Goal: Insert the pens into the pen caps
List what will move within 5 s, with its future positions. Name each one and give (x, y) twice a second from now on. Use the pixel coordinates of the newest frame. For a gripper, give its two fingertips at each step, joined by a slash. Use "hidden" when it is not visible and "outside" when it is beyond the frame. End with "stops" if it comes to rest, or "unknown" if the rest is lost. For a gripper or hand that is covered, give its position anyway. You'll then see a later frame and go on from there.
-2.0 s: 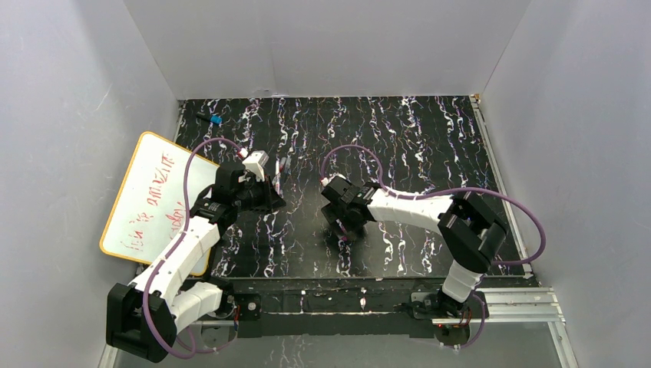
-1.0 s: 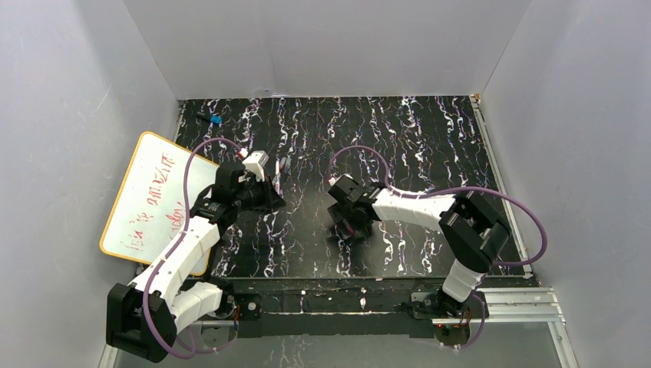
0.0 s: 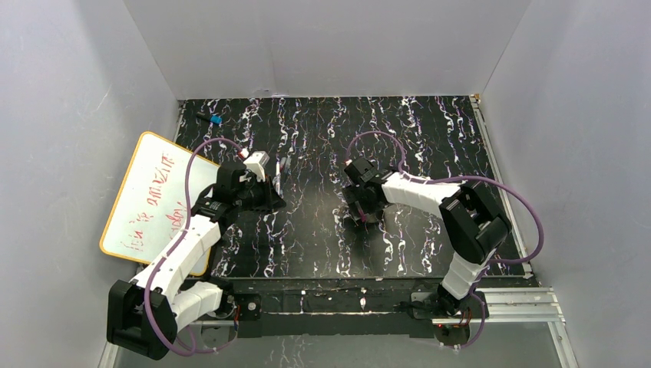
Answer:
magenta pen cap: (362, 213) (367, 213) (372, 215) (367, 212) (364, 206) (364, 206) (364, 206) (364, 207) (365, 207) (360, 204) (332, 174)
white pen: (278, 181) (278, 181) (278, 181) (278, 181) (278, 181) (278, 181) (278, 181) (279, 181) (279, 181) (281, 181) (295, 185)
robot's left gripper: (285, 204)/(285, 204) (285, 204)/(285, 204) (285, 204)/(286, 204) (285, 204)/(286, 204) (285, 204)/(286, 204) (285, 204)/(286, 204) (285, 204)/(286, 204) (285, 204)/(286, 204) (285, 204)/(286, 204) (290, 204)/(291, 204) (309, 210)/(309, 210)
robot's right gripper: (360, 216)/(385, 206) (366, 216)/(391, 207) (372, 221)/(397, 211) (378, 215)/(403, 207) (366, 201)/(391, 194) (360, 195)/(384, 189) (361, 202)/(374, 198) (360, 205)/(370, 201) (362, 200)/(362, 200) (353, 185)/(353, 185) (324, 152)/(324, 152)

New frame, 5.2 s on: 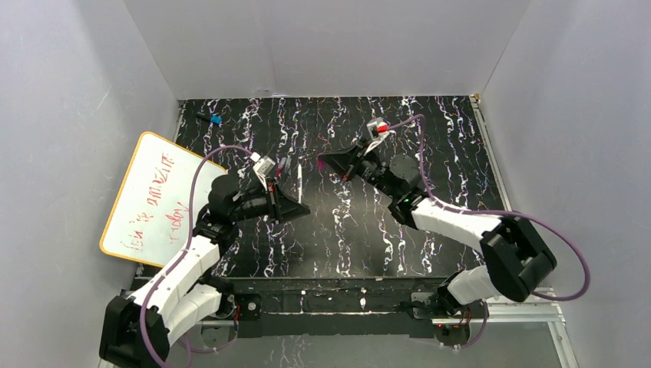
magenta pen cap: (321, 163) (301, 149) (300, 145) (302, 148) (302, 151) (303, 152) (303, 154) (303, 159) (304, 164) (310, 165) (315, 162)
robot's right gripper: (321, 153)/(321, 153) (301, 141)/(302, 141) (302, 137)/(302, 137) (302, 141)/(302, 141) (304, 143)/(304, 142) (304, 145)/(304, 144) (303, 147)/(304, 146) (303, 151)/(303, 151) (303, 159)/(303, 159) (316, 159)/(316, 159) (318, 153)/(318, 153)

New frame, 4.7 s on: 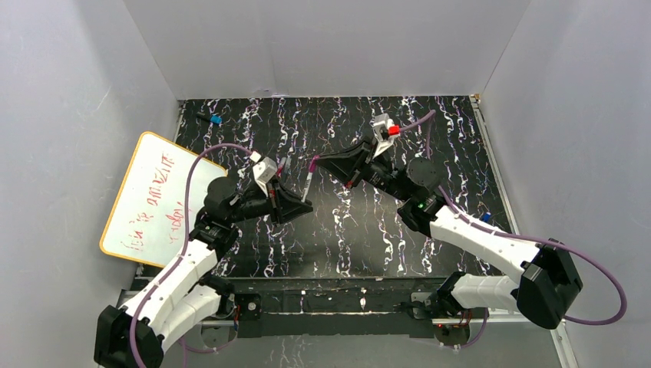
magenta pen cap: (313, 165) (316, 160) (316, 161) (316, 163) (312, 154) (310, 152) (310, 163) stops
white pen: (307, 186) (310, 181) (310, 181) (310, 181) (306, 173) (305, 173) (307, 183) stops
robot's left gripper: (312, 206)/(312, 206) (315, 202)/(315, 202) (310, 201)/(311, 201) (313, 193)/(314, 194) (312, 184)/(312, 185) (310, 182)/(310, 183) (314, 204)/(314, 205) stops
robot's right gripper: (316, 158)/(316, 158) (318, 154)/(319, 153) (323, 162)/(323, 162) (320, 160)/(320, 160) (306, 189)/(315, 174) (306, 200)/(320, 177) (296, 182)/(310, 156) (296, 168)/(305, 151) (296, 164)/(300, 155) (294, 161)/(296, 158) (297, 166)/(298, 163)

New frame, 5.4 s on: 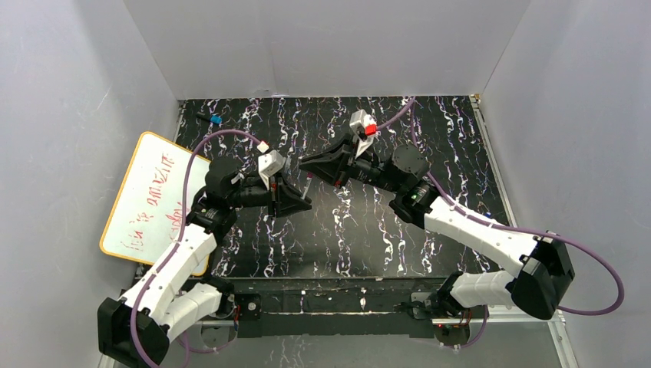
magenta pen cap: (311, 169) (311, 167) (310, 167) (308, 167) (303, 167) (298, 168) (294, 169) (294, 170) (295, 173) (287, 155) (277, 134)
white pen: (306, 188) (307, 186) (304, 184) (302, 183) (299, 184) (296, 186) (294, 187) (293, 189) (293, 191) (287, 175) (281, 154)
robot's left gripper: (311, 203)/(312, 204) (312, 200)/(312, 202) (309, 198)/(309, 200) (307, 197)/(307, 198) (306, 198)/(306, 199) (303, 200)/(304, 202) (301, 201)/(302, 202) (300, 201)/(301, 203) (299, 203)/(300, 204) (298, 205)/(299, 206) (293, 169)/(293, 171)
robot's right gripper: (300, 164)/(301, 161) (300, 160)/(301, 157) (299, 160)/(300, 157) (296, 162)/(297, 159) (289, 164)/(291, 161) (289, 168)/(290, 165) (284, 169)/(286, 166) (284, 171)/(286, 168) (286, 175)/(288, 172) (285, 178)/(286, 175) (318, 262)/(324, 250)

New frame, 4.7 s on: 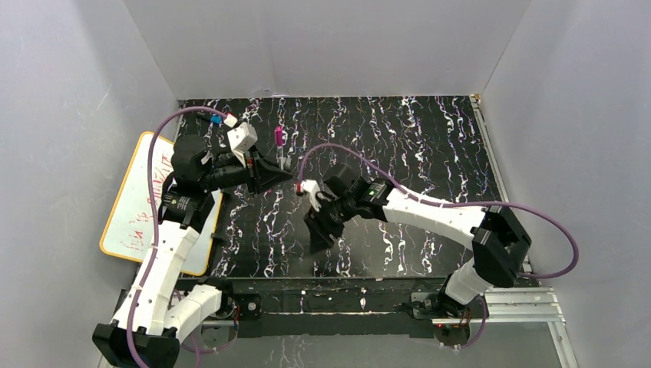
magenta pen cap: (279, 135) (276, 133) (276, 120) (273, 128) (298, 149) hidden hidden (302, 165) stops
white pen: (282, 157) (280, 152) (278, 141) (273, 149) (293, 168) hidden hidden (296, 179) stops
robot's left gripper: (292, 173)/(293, 174) (292, 166)/(293, 168) (289, 155)/(290, 156) (279, 166)/(280, 167) (292, 182)/(294, 182) (294, 190)/(296, 190) (291, 190)/(296, 190) (286, 172)/(296, 173) (249, 161)/(277, 165) (244, 158)/(273, 160) unknown
robot's right gripper: (309, 252)/(315, 240) (324, 256)/(333, 241) (330, 206)/(353, 187) (333, 195)/(359, 181) (335, 199)/(361, 184) (344, 208)/(369, 193) (347, 211)/(373, 196) (348, 211)/(374, 196) (336, 187)/(361, 173) (358, 154)/(385, 151) unknown

